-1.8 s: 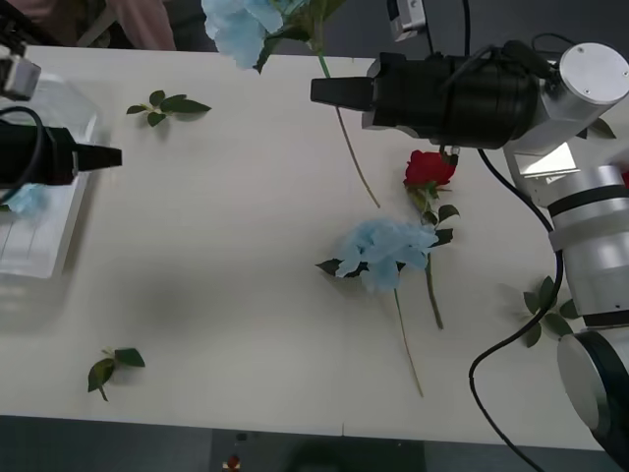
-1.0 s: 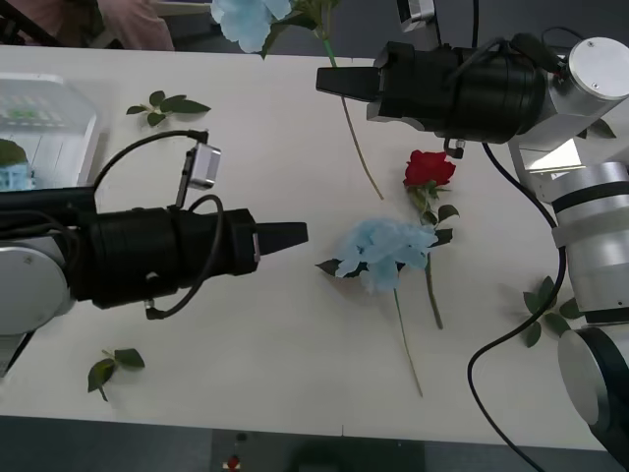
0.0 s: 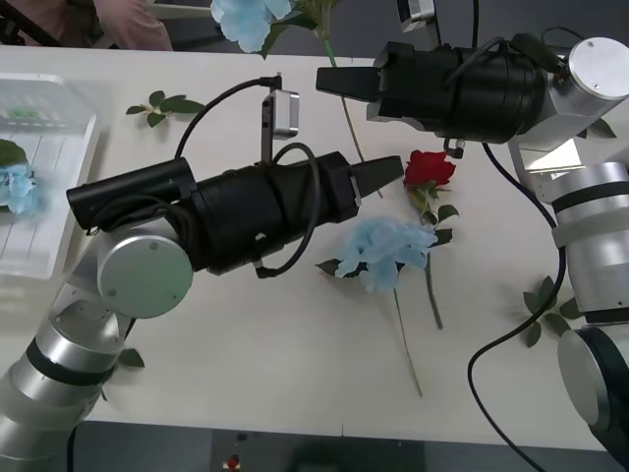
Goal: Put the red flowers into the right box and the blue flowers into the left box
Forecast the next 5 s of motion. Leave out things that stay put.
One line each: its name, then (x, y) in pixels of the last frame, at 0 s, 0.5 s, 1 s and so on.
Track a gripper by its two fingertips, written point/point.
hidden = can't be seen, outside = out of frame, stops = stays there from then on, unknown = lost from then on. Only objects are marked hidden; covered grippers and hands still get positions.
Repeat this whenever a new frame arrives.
blue hydrangea flower: (296, 51) (296, 51) (242, 50) (174, 48) (65, 69) (6, 100) (39, 134) (62, 149) stops
red rose: (430, 220) (430, 220) (430, 220) (430, 220) (430, 220) (430, 220) (430, 220) (430, 220) (433, 221) (496, 191) hidden
robot's left gripper: (396, 165)/(353, 171) (374, 159)/(370, 160) (369, 159)/(368, 159) (279, 159)/(278, 159) (89, 161)/(89, 161) (22, 206)/(21, 206) (10, 207)/(4, 211) (18, 200)/outside (1, 194)/outside (111, 214)/(69, 216) (231, 258)/(182, 238)
robot's right gripper: (315, 74)/(315, 74) (315, 74)/(315, 74) (315, 71)/(315, 78) (315, 66)/(315, 81) (380, 92)/(386, 107) (441, 165)/(478, 183) (415, 174)/(461, 188) (410, 193)/(455, 204) (424, 205)/(439, 208) (466, 185)/(467, 185) outside

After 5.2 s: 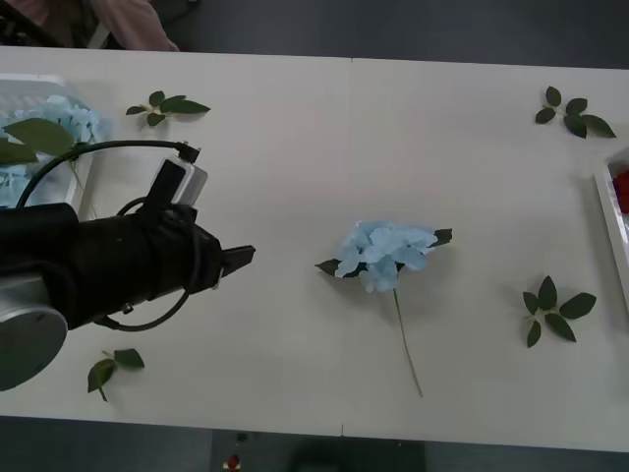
robot's left gripper: (248, 252)/(199, 217) (254, 260)/(209, 211) (267, 244)/(223, 200) (259, 268)/(223, 213) (247, 248)/(222, 190) (256, 241)/(234, 182) (256, 246)/(235, 187) stops
robot's right gripper: outside outside outside (505, 218)/(543, 211) (419, 264)/(464, 255) (401, 308)/(449, 296) (374, 311)/(421, 297) (370, 317)/(417, 303) (375, 316)/(412, 305) (394, 310)/(394, 310) (431, 271)/(432, 271)

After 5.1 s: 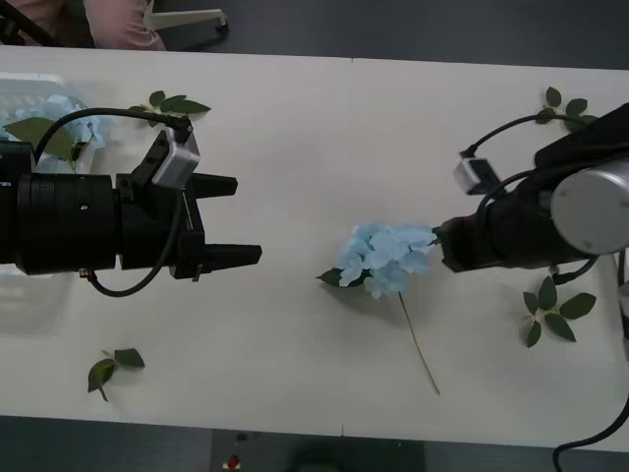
blue hydrangea flower: (389, 282) (389, 282) (389, 282) (390, 282) (391, 282) (393, 277) (401, 236) (430, 126) (403, 86) (386, 76) (386, 76)
robot's left gripper: (256, 250)/(236, 190) (256, 250)/(236, 190) (256, 250)/(236, 190) (256, 250)/(236, 190) (256, 250)/(236, 190) (256, 250)/(236, 190) (256, 250)/(236, 190) (256, 250)/(236, 190) (266, 258)/(248, 205) (330, 233)/(306, 209) (388, 203)/(358, 188)
robot's right gripper: (448, 252)/(448, 252) (451, 281)/(478, 278) (404, 304)/(454, 294) (388, 321)/(435, 309) (401, 317)/(426, 311) (406, 314)/(406, 314) (407, 278)/(407, 278) (412, 193)/(412, 193) (370, 151)/(370, 151) (361, 138)/(361, 139) (361, 138)/(361, 139)

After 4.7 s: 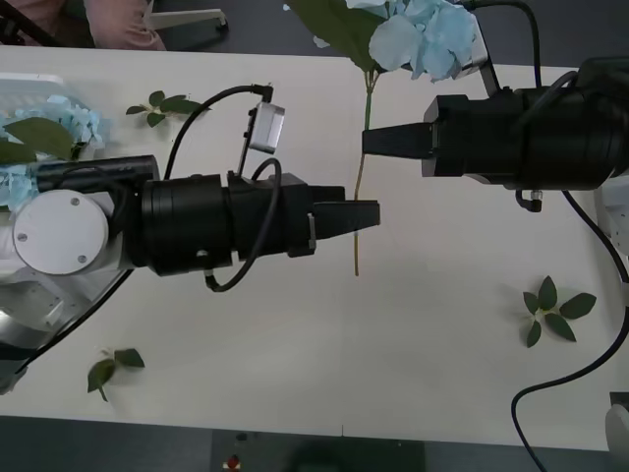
blue hydrangea flower: (386, 76) (386, 76) (395, 75) (386, 75) (318, 74) (150, 92) (16, 106) hidden (34, 190) (79, 205) (132, 222)
robot's left gripper: (372, 212)/(344, 196) (381, 199)/(362, 190) (370, 194)/(370, 194) (369, 195)/(369, 195) (305, 191)/(305, 191) (135, 166)/(135, 166) outside outside outside outside outside
robot's right gripper: (361, 138)/(361, 139) (361, 138)/(361, 139) (361, 139)/(361, 139) (360, 134)/(363, 142) (360, 132)/(364, 143) (486, 129)/(481, 121) (579, 165)/(570, 134) outside/(626, 140) outside stops

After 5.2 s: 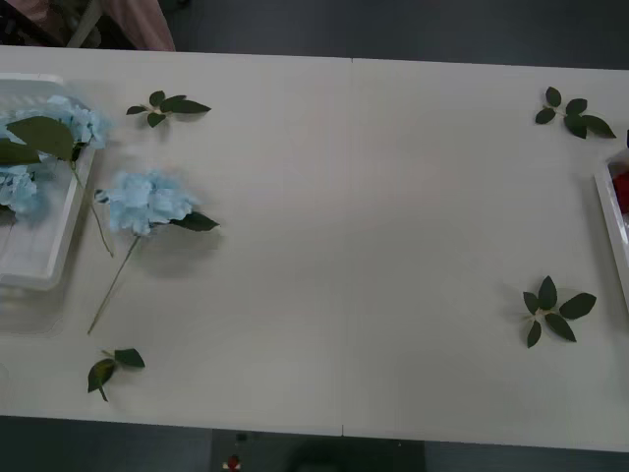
robot's left gripper: outside outside (82, 169)/(54, 160) (212, 165)/(185, 139) (267, 183)/(241, 149) (259, 237)/(235, 199) (155, 267)/(129, 232) (118, 265)/(84, 235) (135, 257)/(100, 232) (159, 236)/(123, 215) (152, 237)/(130, 226)

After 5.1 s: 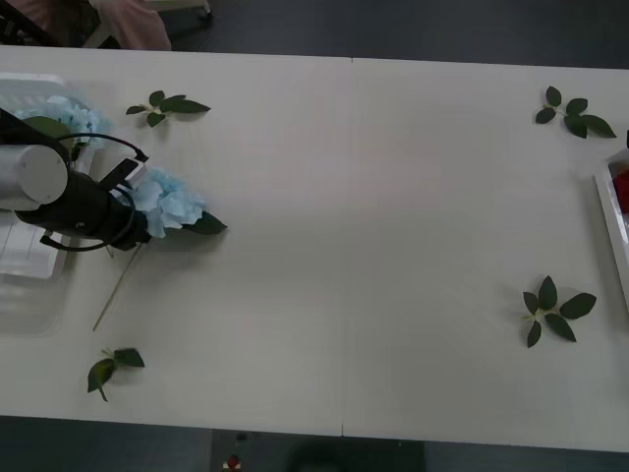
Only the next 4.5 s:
blue hydrangea flower: (156, 225) (152, 224) (113, 179) (51, 138) (7, 198) (3, 241) (10, 239) stops
robot's left gripper: (148, 235)/(133, 228) (138, 231)/(137, 231) (138, 178)/(138, 177) outside outside outside outside (35, 156)/(9, 139) (184, 193)/(153, 166) (257, 202)/(225, 155)

